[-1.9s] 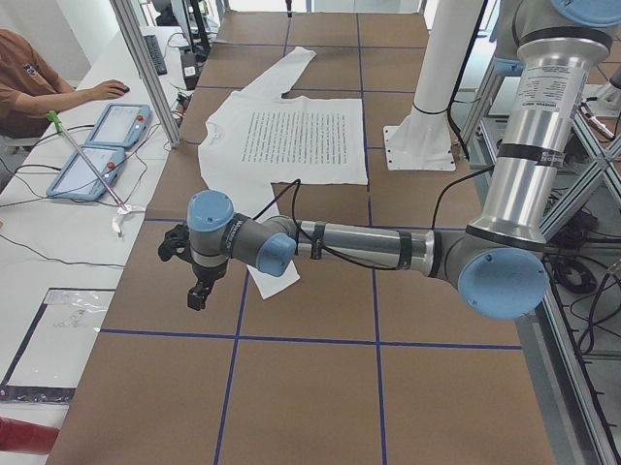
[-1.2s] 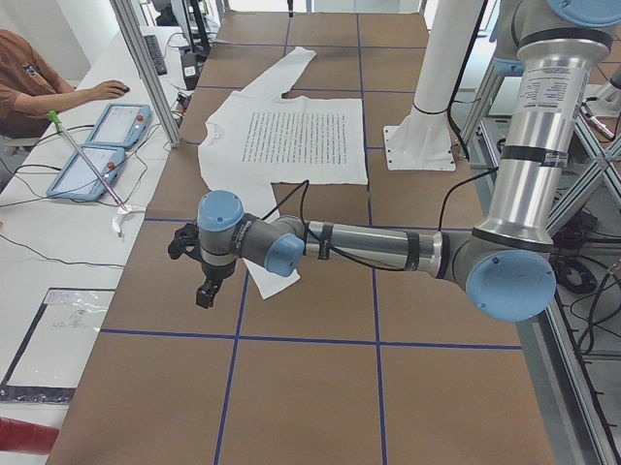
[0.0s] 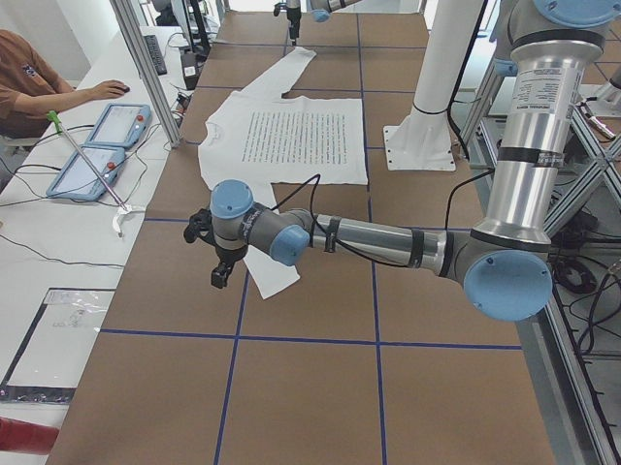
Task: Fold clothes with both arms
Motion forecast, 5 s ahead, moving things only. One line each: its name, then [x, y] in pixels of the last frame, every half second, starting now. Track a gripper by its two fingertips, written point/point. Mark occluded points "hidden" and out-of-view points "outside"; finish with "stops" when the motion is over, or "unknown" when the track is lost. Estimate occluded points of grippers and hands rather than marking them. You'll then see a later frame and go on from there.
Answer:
robot's left gripper: [224, 284]/[240, 257] [223, 283]/[240, 256] [223, 283]/[240, 256] [223, 283]/[240, 256] [223, 283]/[240, 257] [223, 283]/[240, 256] [222, 282]/[240, 256] [223, 282]/[240, 256] [224, 282]/[240, 256] [225, 281]/[242, 255] [235, 275]/[249, 249]
robot's right gripper: [295, 46]/[297, 39] [297, 49]/[300, 42] [298, 51]/[301, 44] [298, 51]/[299, 49] [296, 50]/[296, 50] [285, 55]/[285, 55] [264, 82]/[264, 82] [252, 115]/[253, 115] [260, 141]/[261, 141] [268, 152]/[268, 152] [268, 157]/[274, 154]

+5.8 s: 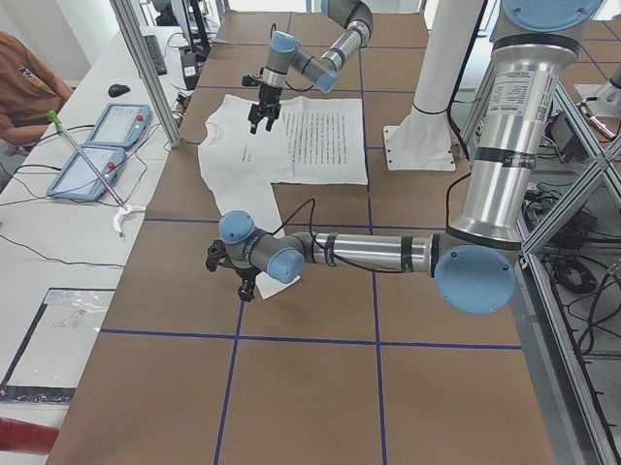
white long-sleeve shirt: [275, 158] [275, 158] [275, 158] [275, 158] [275, 158] [275, 157] [276, 153] [278, 147] [280, 140] stops
robot's left gripper: [252, 297]/[259, 272] [263, 300]/[268, 279] [269, 298]/[274, 279] [270, 296]/[274, 282] [272, 284]/[272, 283] [269, 240]/[269, 239] [270, 172]/[270, 171] [279, 121]/[279, 121] [268, 90]/[268, 90] [280, 81]/[280, 80] [286, 81]/[286, 80]
robot's right gripper: [253, 134]/[267, 131] [255, 127]/[269, 124] [256, 126]/[270, 123] [257, 125]/[270, 123] [257, 125]/[270, 123] [260, 107]/[273, 105] [259, 86]/[269, 84] [265, 59]/[272, 56] [273, 53]/[279, 49] [278, 49]/[283, 46] [281, 47]/[286, 44]

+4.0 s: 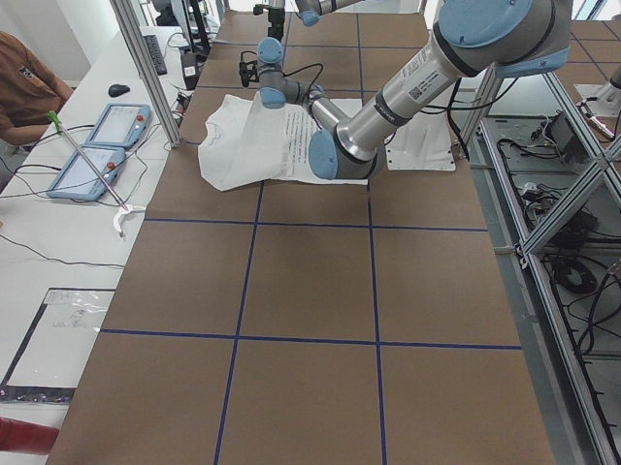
robot's left gripper: [268, 91]/[268, 91] [279, 81]/[279, 80] [285, 81]/[285, 80] [288, 81]/[287, 75] [292, 90]/[290, 74] [294, 113]/[295, 97] [290, 132]/[292, 116] [292, 139]/[294, 122] stops
robot's right gripper: [272, 53]/[278, 49] [277, 50]/[283, 46] [281, 47]/[286, 45] [281, 47]/[287, 44] [283, 56]/[290, 53] [309, 72]/[317, 69] [336, 89]/[344, 84] [352, 99]/[360, 93] [358, 101]/[365, 95] stops

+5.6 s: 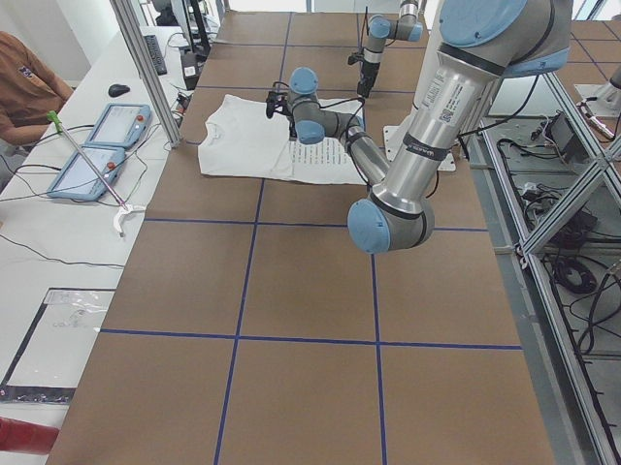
robot's left gripper: [291, 139]/[293, 122] [291, 138]/[294, 122] [292, 139]/[294, 123] [293, 145]/[294, 128] [293, 145]/[294, 129] [293, 144]/[294, 128] [293, 144]/[294, 128] [293, 144]/[295, 127] [311, 151]/[310, 135] [351, 166]/[348, 153] [368, 182]/[363, 170]

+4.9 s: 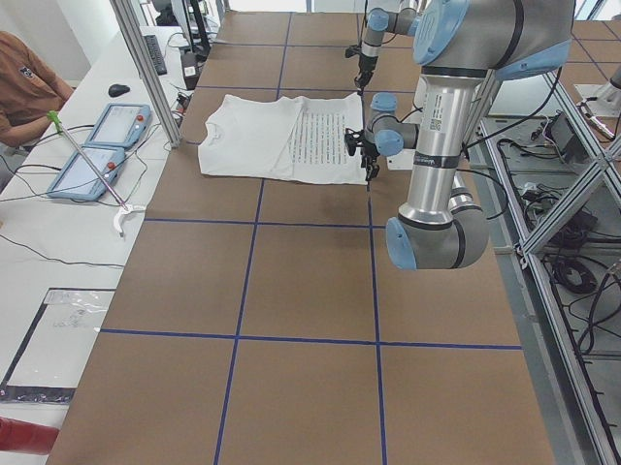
white long-sleeve shirt: [282, 139] [282, 139] [282, 139] [283, 139] [283, 139] [286, 138] [294, 138] [303, 138] [294, 138] [284, 139] [273, 139]
robot's left gripper: [367, 181]/[363, 168] [369, 183]/[365, 172] [368, 184]/[364, 174] [366, 184]/[363, 176] [363, 180]/[363, 180] [365, 176]/[365, 175] [372, 171]/[372, 171] [385, 161]/[385, 161] [357, 134]/[357, 134] [288, 136]/[288, 136] [245, 148]/[245, 147]
robot's right gripper: [359, 96]/[359, 96] [359, 95]/[359, 95] [359, 95]/[359, 95] [359, 95]/[359, 95] [359, 95]/[359, 95] [365, 96]/[365, 96] [381, 96]/[381, 96] [387, 91]/[387, 91] [365, 73]/[365, 73] [322, 71]/[322, 71] [285, 77]/[285, 77]

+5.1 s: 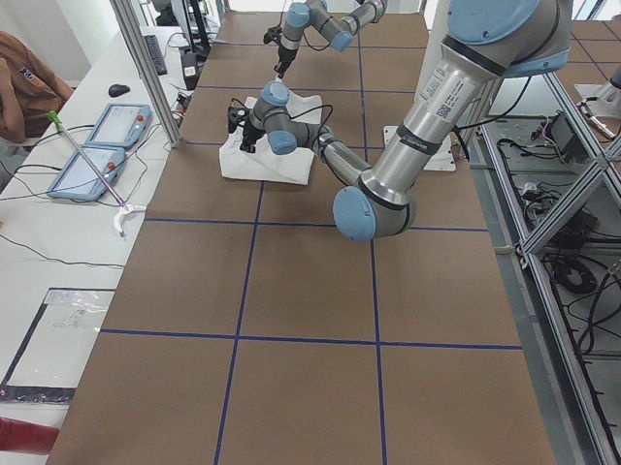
white long-sleeve shirt: [272, 139] [269, 139] [266, 139] [264, 140] [264, 141] [264, 141] [264, 141] [264, 141] [264, 141] [284, 135] [310, 126]
robot's left gripper: [242, 149]/[242, 149] [228, 159]/[228, 159] [225, 166]/[225, 166] [225, 176]/[225, 175] [226, 189]/[225, 177] [226, 190]/[226, 178] [227, 192]/[226, 179] [227, 191]/[226, 179] [227, 191]/[227, 179] [228, 189]/[227, 176] [238, 174]/[237, 161]
robot's right gripper: [280, 78]/[280, 78] [256, 87]/[256, 87] [249, 91]/[249, 91] [246, 93]/[247, 93] [244, 94]/[252, 88] [275, 90]/[284, 85] [293, 101]/[304, 97] [300, 106]/[310, 101] [304, 107]/[309, 105] [310, 104]/[310, 104] [353, 100]/[353, 99]

